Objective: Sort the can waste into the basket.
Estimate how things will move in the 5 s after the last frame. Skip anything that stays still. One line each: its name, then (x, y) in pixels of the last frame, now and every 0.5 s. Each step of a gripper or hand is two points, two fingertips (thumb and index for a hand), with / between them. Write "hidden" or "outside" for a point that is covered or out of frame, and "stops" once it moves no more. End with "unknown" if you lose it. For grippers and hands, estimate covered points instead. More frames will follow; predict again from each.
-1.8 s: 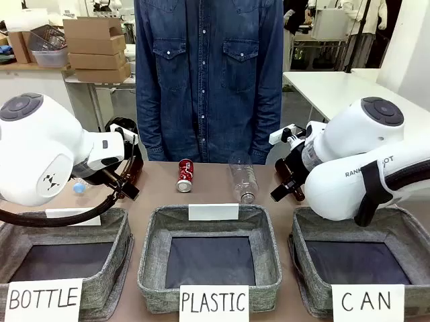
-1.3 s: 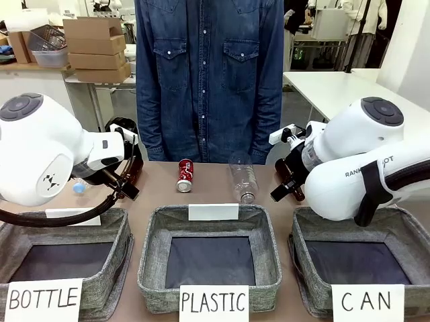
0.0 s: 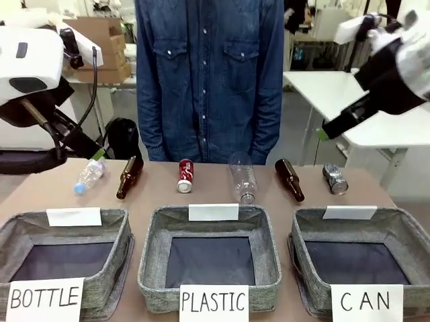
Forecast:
brown glass bottle: (289, 178) (289, 178) (289, 178) (289, 178) (289, 178) (249, 102) (208, 28) (187, 56) (108, 166) (60, 249) (44, 260)
hand on the left: outside outside outside outside outside outside (182, 135)/(180, 144) (182, 55)/(193, 77) (116, 162)/(96, 181) (71, 238)/(42, 261) (101, 179)/(75, 187)
hand on the right: outside outside outside (254, 169)/(260, 174) (273, 175)/(289, 178) (248, 104)/(245, 109) (217, 33)/(194, 39) (217, 54)/(197, 59) (239, 129)/(237, 134) (250, 162)/(255, 166) (254, 167)/(259, 172)
robot's left gripper: (98, 156)/(70, 129) (97, 162)/(75, 141) outside/(7, 140) outside/(5, 144) (14, 126)/(25, 152) (6, 125)/(18, 151) (92, 107)/(80, 129) (33, 96)/(29, 126) (25, 108)/(25, 139) outside outside
robot's right gripper: (348, 117)/(318, 135) (341, 131)/(314, 141) (382, 149)/(378, 122) (406, 138)/(410, 98) stops

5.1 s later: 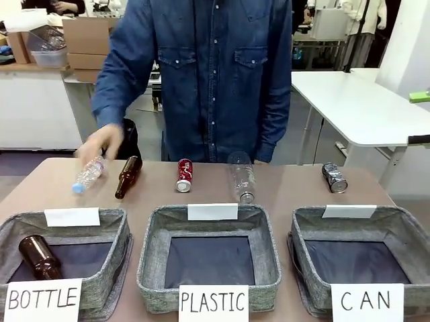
red drink can: (185, 175) (185, 175) (185, 175) (185, 175) (185, 175) (182, 175) (145, 175) (84, 177) (24, 178) (15, 180) (40, 182)
large clear plastic bottle: (243, 177) (243, 177) (243, 177) (243, 177) (243, 177) (244, 175) (235, 166) (219, 153) (204, 140) (201, 162) (207, 209)
hand on the left: (110, 161)/(84, 165) (171, 162)/(165, 166) outside outside outside outside outside outside outside outside outside
hand on the right: (255, 168)/(259, 174) outside outside outside (247, 145)/(249, 154) (233, 155)/(252, 167) (223, 149)/(245, 169) (215, 132)/(231, 165) (207, 115)/(217, 161) (207, 115)/(213, 157) (212, 124)/(215, 152)
robot's left gripper: outside (47, 90)/(40, 123) (151, 119)/(131, 136) (191, 159)/(167, 167) (194, 178)/(174, 180) (190, 178)/(177, 178) (187, 175)/(175, 176) (126, 147)/(115, 147) (20, 173)/(24, 169) (21, 203)/(41, 192) (4, 207)/(24, 196)

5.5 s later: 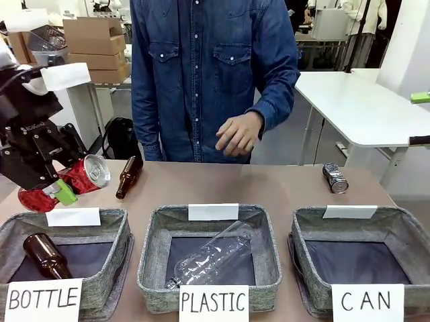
brown glass bottle: (130, 175) (130, 175) (130, 175) (130, 175) (130, 175) (137, 173) (154, 167) hidden (197, 55) (141, 126) (85, 225)
red drink can: (64, 184) (99, 180) (306, 179) (384, 209) (369, 207) (365, 242) (361, 270) stops
hand on the left: outside outside outside outside (177, 161)/(171, 165) (165, 163)/(151, 170) (163, 158)/(144, 171) outside (182, 65)/(207, 60) (143, 122)/(139, 135) (97, 213)/(87, 227)
hand on the right: (217, 134)/(218, 148) (247, 166)/(251, 171) outside (247, 166)/(252, 171) (255, 168)/(259, 173) (256, 169)/(261, 174) (257, 170)/(262, 175) (255, 170)/(260, 175) stops
robot's left gripper: (71, 200)/(88, 187) (96, 199)/(109, 186) (309, 192)/(312, 180) (398, 225)/(397, 214) (380, 222)/(378, 211) (380, 225)/(378, 208) (378, 221)/(373, 198) (321, 220)/(310, 195) (176, 180)/(156, 175) outside outside
robot's right gripper: (408, 141)/(410, 101) (408, 141)/(410, 101) outside outside outside outside outside outside outside (361, 120)/(348, 81) (362, 118)/(349, 80)

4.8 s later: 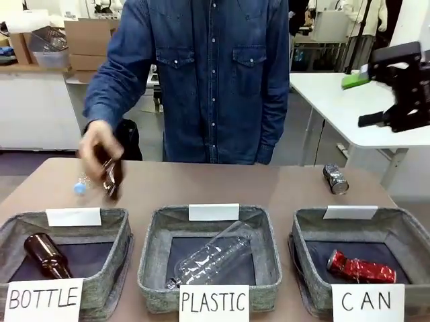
small clear bottle with blue cap: (89, 174) hidden hidden (89, 174) (89, 174) (89, 174) (90, 175) (90, 175) (133, 120) (176, 65) (207, 46)
brown glass bottle: (107, 169) (82, 235) (79, 251) stops
hand on the left: (119, 156)/(98, 180) (98, 214)/(84, 225) (99, 214)/(80, 220) (175, 149)/(171, 156) outside (164, 164)/(159, 169) (149, 166)/(138, 169) (102, 178)/(79, 176) (135, 123)/(132, 121) (169, 69)/(185, 65) (193, 44)/(221, 50)
hand on the right: (255, 170)/(259, 175) (251, 168)/(256, 173) (247, 167)/(252, 172) (242, 168)/(247, 174) (242, 166)/(247, 172) (245, 167)/(250, 172) (247, 169)/(252, 174) (253, 170)/(258, 175) stops
robot's left gripper: outside outside outside outside (11, 187)/outside outside stops
robot's right gripper: (357, 121)/(344, 83) (362, 118)/(349, 79) (362, 119)/(349, 80) (402, 133)/(381, 103) outside/(418, 104) outside/(410, 106) outside/(411, 105) outside/(406, 119) (383, 143)/(351, 145) (369, 164)/(339, 164) (361, 178)/(332, 177)

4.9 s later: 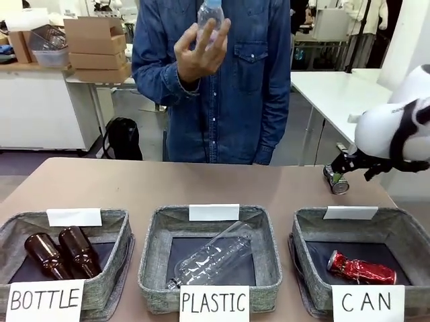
small clear bottle with blue cap: (211, 21) (192, 140) (171, 234) (172, 255) (177, 254) (182, 252) stops
red drink can: (361, 270) (361, 270) (361, 270) (361, 270) (361, 270) (361, 270) (361, 270) (361, 270) (361, 270) (362, 268) (366, 260)
black and silver drink can: (335, 178) (335, 178) (335, 178) (335, 178) (336, 175) (336, 172) (357, 170) (387, 201) (391, 219) (372, 251) (346, 274)
hand on the left: (196, 26)/(228, 21) (188, 122)/(196, 156) (192, 215)/(174, 227) (195, 223)/(183, 244) outside outside outside outside outside outside outside
hand on the right: (253, 170)/(257, 176) outside (255, 167)/(260, 173) (254, 166)/(259, 171) (247, 166)/(252, 171) (240, 166)/(245, 171) (239, 165)/(244, 170) (242, 167)/(247, 173) (247, 169)/(252, 174) outside outside
robot's right gripper: (365, 179)/(336, 178) (349, 181)/(322, 177) (348, 183)/(324, 180) (340, 183)/(326, 182) (337, 184)/(327, 183) (339, 181)/(328, 180) (361, 175)/(349, 176) (398, 209)/(397, 216) (401, 214)/(403, 224) (403, 205)/(406, 221) (406, 197)/(410, 221)

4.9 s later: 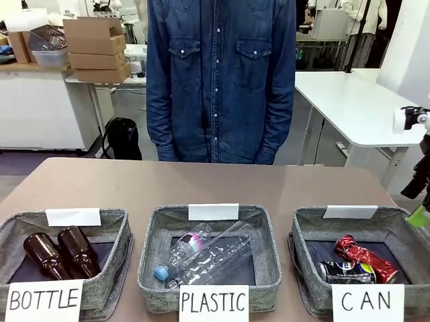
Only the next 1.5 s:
robot's right gripper: (406, 198)/(411, 222) (385, 192)/(377, 196) (369, 173)/(368, 149) (362, 177)/(358, 158)

